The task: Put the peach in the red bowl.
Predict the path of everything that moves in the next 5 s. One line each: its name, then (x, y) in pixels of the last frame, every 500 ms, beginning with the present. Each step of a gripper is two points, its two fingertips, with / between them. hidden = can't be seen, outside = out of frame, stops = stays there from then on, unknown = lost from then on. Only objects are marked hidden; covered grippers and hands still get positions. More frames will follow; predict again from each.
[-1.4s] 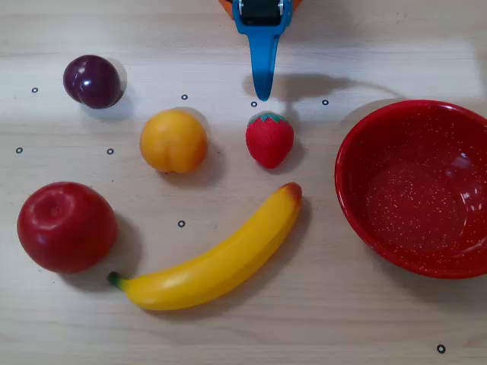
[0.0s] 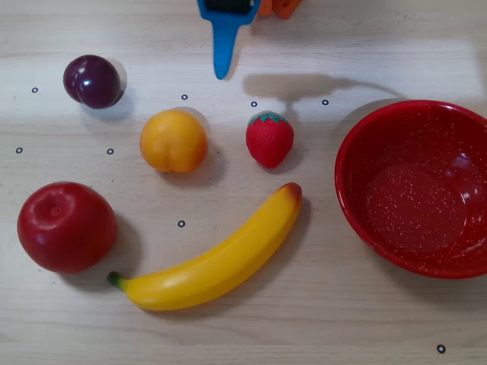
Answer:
blue robot gripper: (221, 78)/(223, 73) (189, 87)/(194, 81) (166, 138)/(173, 109) (173, 172)/(167, 114) (175, 200)/(164, 113) (176, 212)/(162, 115) (177, 215)/(162, 116) (178, 207)/(161, 118) (178, 200)/(161, 119) (176, 195)/(160, 121) (174, 191)/(159, 122)

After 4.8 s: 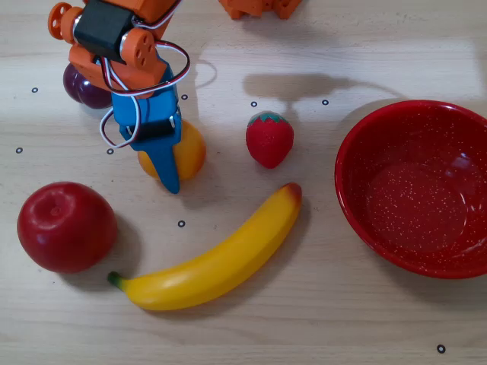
yellow-orange peach: (172, 149) (171, 149) (156, 129) (207, 103) (344, 87) (449, 115) (442, 176) (450, 224) (454, 222) (458, 218) (457, 218)
blue robot gripper: (174, 192)/(159, 122) (174, 191)/(159, 122) (156, 173)/(147, 105) (211, 146)/(201, 85) (362, 124)/(325, 75) (483, 147)/(411, 105) (480, 184)/(408, 147) (470, 169)/(410, 142) (378, 106)/(371, 101) (276, 79)/(275, 74) (254, 93)/(255, 87)

